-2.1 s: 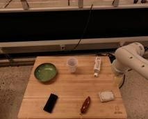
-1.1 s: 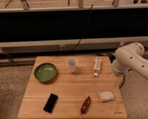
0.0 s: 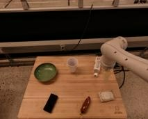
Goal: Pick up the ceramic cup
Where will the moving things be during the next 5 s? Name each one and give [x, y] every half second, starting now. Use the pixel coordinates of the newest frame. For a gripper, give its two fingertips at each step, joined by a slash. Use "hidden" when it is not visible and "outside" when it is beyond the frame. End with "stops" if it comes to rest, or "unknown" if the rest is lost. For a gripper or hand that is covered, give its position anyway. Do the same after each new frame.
robot's right gripper: [105, 80]/[100, 64] [101, 76]/[96, 61] [96, 72]/[89, 58] [90, 72]/[82, 58] [86, 71]/[78, 59] [84, 72]/[76, 61] [82, 73]/[74, 62] [81, 74]/[73, 63] stops

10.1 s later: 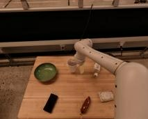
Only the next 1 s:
robot's right gripper: [81, 74]/[72, 64] [80, 72]/[73, 65] [77, 70]/[76, 68]

